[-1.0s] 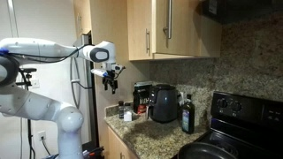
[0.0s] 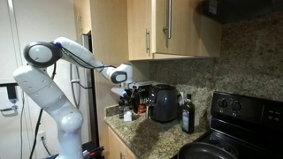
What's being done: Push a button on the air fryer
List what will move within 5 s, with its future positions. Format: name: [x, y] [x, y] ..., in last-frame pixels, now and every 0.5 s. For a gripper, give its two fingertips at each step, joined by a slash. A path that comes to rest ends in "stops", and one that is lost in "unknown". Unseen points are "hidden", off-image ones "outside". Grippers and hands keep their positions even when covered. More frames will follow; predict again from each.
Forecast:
gripper: [131, 109]/[124, 105] [134, 111]/[127, 108] [136, 107]/[128, 107] [138, 102]/[130, 102] [139, 101]/[131, 101] [145, 98]/[138, 98] [145, 101]/[138, 100] [145, 104]/[138, 103] [150, 102]/[143, 101] [145, 100]/[138, 100] [148, 100]/[141, 100]

